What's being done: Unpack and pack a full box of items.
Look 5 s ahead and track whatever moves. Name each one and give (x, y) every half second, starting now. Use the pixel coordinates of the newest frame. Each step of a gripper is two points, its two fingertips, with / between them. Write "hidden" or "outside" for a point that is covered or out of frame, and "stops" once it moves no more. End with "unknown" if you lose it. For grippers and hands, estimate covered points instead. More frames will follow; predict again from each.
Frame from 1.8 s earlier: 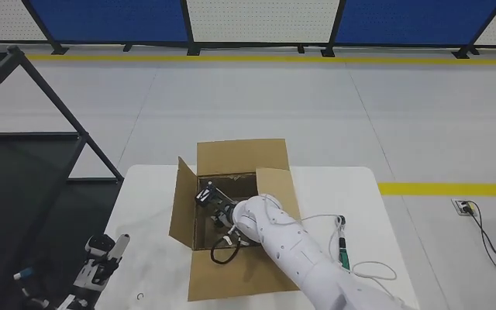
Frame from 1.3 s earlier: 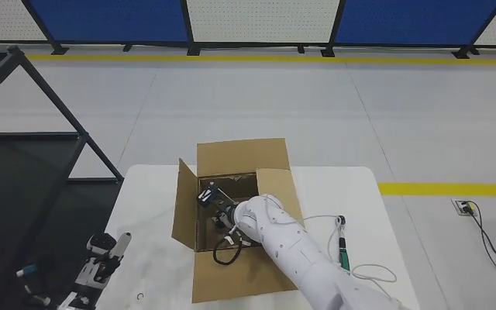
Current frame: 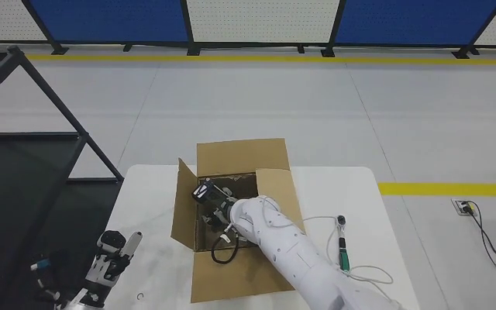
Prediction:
robot's left gripper: (113, 233)/(139, 235) (119, 232)/(145, 234) (137, 236)/(164, 247) (148, 236)/(179, 248) (162, 234)/(195, 247) (178, 230)/(178, 230) (166, 226)/(166, 227) (158, 225)/(170, 229) (144, 227)/(175, 236) (144, 226)/(173, 235) (143, 227)/(171, 238)
robot's right gripper: (200, 222)/(228, 191) (194, 217)/(223, 184) (188, 225)/(215, 185) (194, 223)/(225, 181) (209, 214)/(246, 173) (219, 213)/(256, 175) (224, 220)/(259, 179) (237, 220)/(271, 183) (237, 254)/(265, 204) (238, 260)/(266, 212) (247, 254)/(281, 213)

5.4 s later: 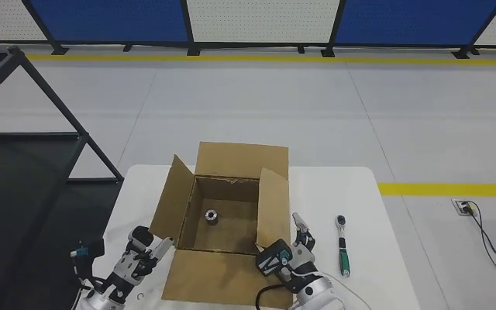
cardboard box: (230, 220) (233, 218) (236, 217) stops
robot's left gripper: (144, 229)/(171, 240) (147, 230)/(175, 242) (153, 231)/(180, 244) (157, 230)/(186, 244) (158, 230)/(187, 244) (156, 230)/(185, 243) (156, 231)/(184, 244) (158, 233)/(186, 247) (147, 236)/(174, 247) (144, 233)/(171, 243) (143, 233)/(169, 243)
robot's right gripper: (255, 245)/(300, 212) (283, 229)/(339, 215) (305, 221)/(361, 217) (304, 224)/(353, 214) (292, 231)/(336, 212) (302, 223)/(351, 210) (343, 223)/(394, 218) (342, 226)/(391, 219) (344, 224)/(389, 227) (338, 233)/(381, 232) (329, 237)/(371, 234)

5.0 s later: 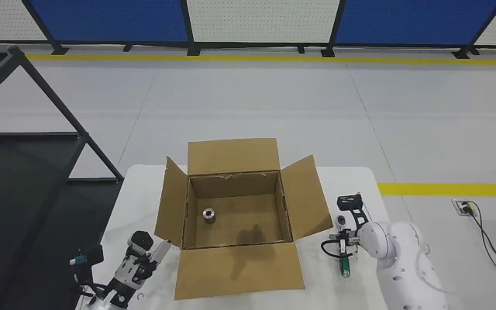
green-handled ratchet wrench: (343, 246) (343, 246) (343, 246) (347, 242) (358, 232) (369, 222) (355, 193) (341, 164) (273, 154) (247, 186) (246, 197)
robot's left gripper: (143, 233)/(169, 243) (141, 232)/(168, 242) (141, 233)/(168, 242) (140, 233)/(167, 243) (141, 233)/(168, 243) (144, 232)/(170, 243) (159, 227)/(187, 241) (155, 229)/(182, 242) (131, 229)/(158, 239) (129, 228)/(153, 236) (130, 228)/(154, 236)
robot's right gripper: (329, 237)/(371, 234) (336, 239)/(355, 238) (335, 241)/(354, 240) (340, 241)/(345, 240) (356, 229)/(357, 230) (366, 214)/(367, 214) (365, 215)/(367, 214) (346, 165)/(348, 164) (260, 148)/(262, 146) (236, 186)/(237, 185) (235, 195)/(236, 193)

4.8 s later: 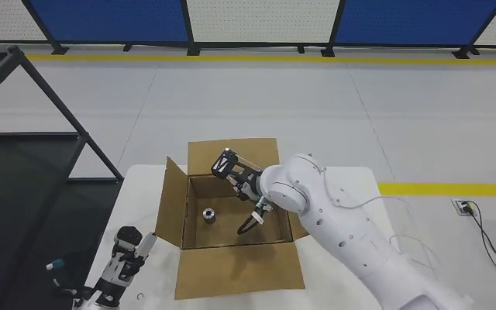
green-handled ratchet wrench: (248, 187) (244, 212) (246, 219) (246, 223) stops
robot's left gripper: (130, 228)/(154, 236) (119, 227)/(140, 230) (108, 225)/(121, 227) (110, 224)/(123, 227) (110, 226)/(122, 229) (115, 226)/(127, 232) (124, 226)/(152, 236) (131, 225)/(163, 236) (127, 220)/(174, 244) (120, 220)/(168, 240) (119, 221)/(168, 240)
robot's right gripper: (237, 186)/(238, 185) (232, 208)/(232, 207) (234, 215)/(235, 214) (237, 218)/(238, 217) (235, 221)/(241, 214) (227, 195)/(238, 180) (232, 174)/(256, 143) (252, 162)/(277, 134) (277, 168)/(298, 142) stops

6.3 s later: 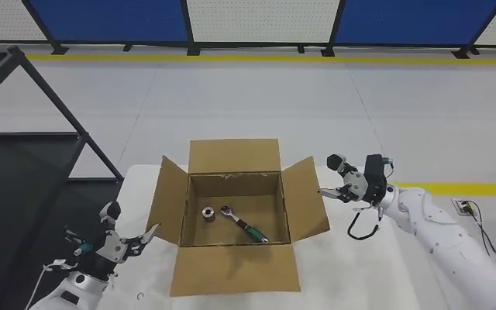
robot's left gripper: (112, 202)/(161, 226) (104, 202)/(150, 217) (109, 207)/(149, 218) (133, 208)/(171, 225) (156, 210)/(193, 231) (173, 213)/(207, 232) (183, 215)/(217, 235) (197, 218)/(232, 236) (198, 220)/(233, 239) (192, 214)/(228, 233) (141, 209)/(172, 224)
robot's right gripper: (318, 193)/(329, 156) (321, 197)/(331, 160) (311, 213)/(315, 176) (295, 217)/(295, 178) (266, 218)/(268, 182) (256, 216)/(261, 187) (247, 218)/(254, 192) (237, 220)/(248, 199) (236, 223)/(248, 204) (242, 201)/(253, 184) (260, 179)/(270, 167)

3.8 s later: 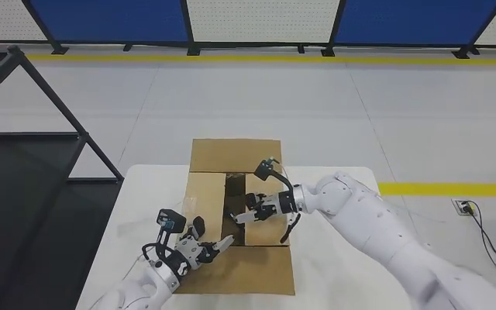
robot's left gripper: (199, 220)/(234, 239) (196, 218)/(231, 236) (172, 206)/(205, 222) (120, 219)/(140, 234) (117, 239)/(126, 256) (133, 242)/(138, 259) (137, 242)/(130, 260) (144, 245)/(137, 265) (153, 268)/(139, 293) (162, 284)/(153, 279) (185, 281)/(185, 275)
robot's right gripper: (237, 221)/(248, 201) (238, 212)/(249, 194) (260, 179)/(270, 167) (269, 171)/(278, 163) (285, 153)/(296, 157) (282, 153)/(294, 161) (287, 151)/(296, 166) (275, 154)/(286, 169) (273, 146)/(286, 159) stops

